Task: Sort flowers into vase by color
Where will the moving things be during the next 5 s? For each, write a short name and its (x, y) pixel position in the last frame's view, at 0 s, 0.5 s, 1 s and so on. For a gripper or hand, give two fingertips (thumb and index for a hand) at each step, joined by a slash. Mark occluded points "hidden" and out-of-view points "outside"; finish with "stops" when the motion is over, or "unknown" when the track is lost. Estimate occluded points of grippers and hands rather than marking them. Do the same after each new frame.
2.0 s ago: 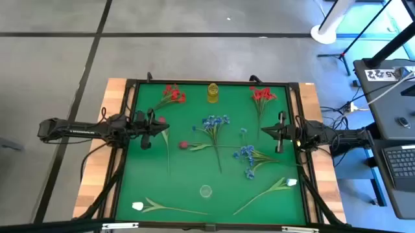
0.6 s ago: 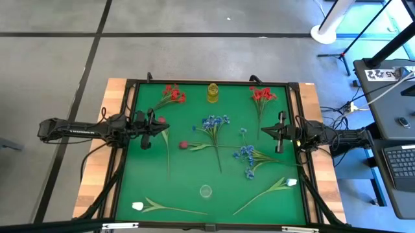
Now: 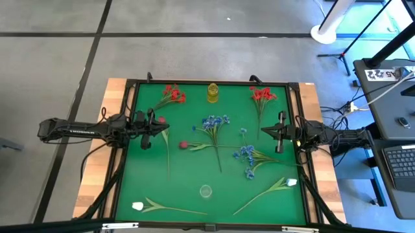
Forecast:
robot's left gripper: (169, 127)/(169, 127) (169, 127)/(169, 127) (169, 127)/(169, 127) (169, 127)/(169, 127) (168, 126)/(168, 126) (168, 119)/(168, 119) (172, 106)/(172, 106) (166, 102)/(168, 104) (157, 102)/(163, 107) stops

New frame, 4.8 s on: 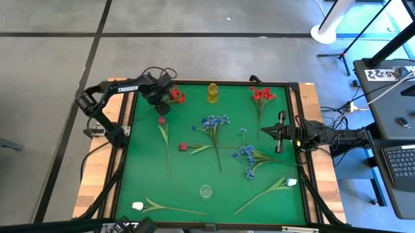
red flower bunch: (169, 98) (169, 98) (169, 98) (174, 85) (196, 66) (204, 54) (206, 53) (208, 54) (210, 56) (211, 58) (213, 60)
robot's left gripper: (154, 102)/(159, 108) (156, 106)/(161, 111) (157, 108)/(160, 111) (166, 98)/(166, 98) (198, 79)/(198, 79) (210, 70)/(210, 71) (206, 61)/(206, 61) (211, 67)/(211, 68) (210, 65)/(210, 66) (209, 67)/(209, 67) (209, 73)/(209, 73)

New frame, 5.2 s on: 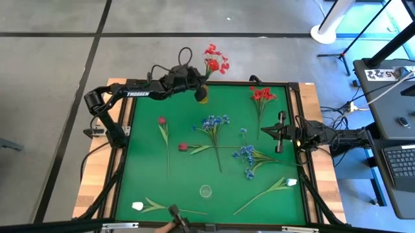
red flower bunch: (214, 67) (211, 66) (204, 69) stops
red tulip: (165, 138) (165, 138) (165, 138) (165, 138) (165, 138) (165, 138) (165, 138) (165, 138) (165, 138) (174, 130) (185, 120)
human hand: (186, 231)/(175, 223) (185, 232)/(174, 225) (178, 232)/(167, 225) (171, 231)/(160, 224) outside outside outside outside outside outside outside
robot's left gripper: (207, 78)/(208, 79) (207, 78)/(208, 78) (202, 82)/(202, 83) (200, 83)/(203, 88) (183, 87)/(189, 93) (160, 131)/(166, 136) (161, 140)/(168, 144) (162, 138)/(169, 141) (165, 138)/(170, 140) (169, 135)/(170, 135) (189, 122)/(189, 122)

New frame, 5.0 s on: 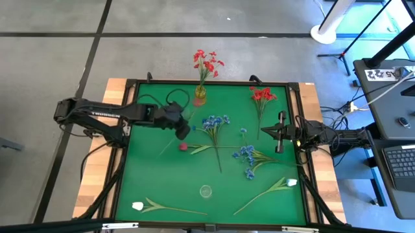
red tulip: (185, 120) (200, 109) (196, 93) (184, 66) (181, 57) (191, 55) (197, 62) (199, 71) stops
robot's left gripper: (189, 122)/(189, 122) (201, 112)/(201, 113) (199, 97)/(199, 97) (185, 68)/(185, 69) (185, 61)/(185, 61) (196, 58)/(196, 58) (199, 64)/(200, 64) (201, 70)/(204, 75) (184, 70)/(190, 78) (179, 95)/(183, 103) (181, 111)/(182, 120)

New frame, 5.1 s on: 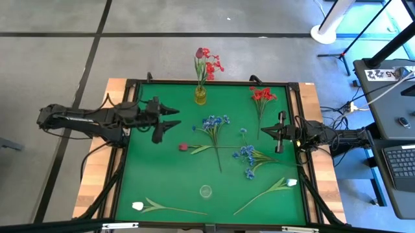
robot's left gripper: (179, 113)/(180, 122) (179, 122)/(179, 130) (178, 123)/(179, 131) (177, 121)/(179, 129) (177, 121)/(179, 129) (177, 120)/(179, 128) (177, 117)/(178, 125) stops
robot's right gripper: (261, 130)/(262, 130) (262, 130)/(262, 129) (265, 118)/(265, 118) (262, 112)/(263, 112) (262, 106)/(263, 105) (267, 109)/(277, 105) (260, 111)/(270, 107) (258, 110)/(268, 107) (255, 112)/(264, 111) (258, 112)/(267, 111) (260, 114)/(266, 113)

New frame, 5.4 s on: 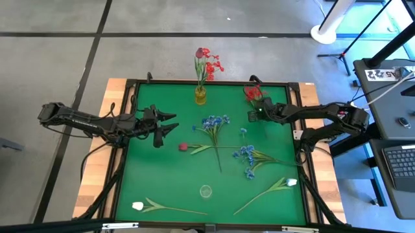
red flower bunch: (257, 103) (244, 85) (237, 84) (234, 86) (235, 84) (219, 89) (214, 90) stops
robot's left gripper: (176, 116)/(178, 124) (176, 115)/(178, 123) (177, 112)/(178, 120) (203, 109)/(203, 118) (223, 102)/(223, 111) (224, 101)/(224, 110) (218, 97)/(219, 106) (216, 97)/(217, 106) (218, 98)/(219, 103) (218, 101)/(218, 101) (206, 94)/(206, 94)
robot's right gripper: (257, 112)/(258, 111) (245, 95)/(245, 95) (234, 98)/(234, 98) (230, 103)/(230, 102) (231, 102)/(231, 102) (216, 104)/(216, 104) (215, 108)/(215, 108) (215, 106)/(215, 106) (215, 107)/(215, 106) (214, 110)/(215, 105) (224, 114)/(226, 102)

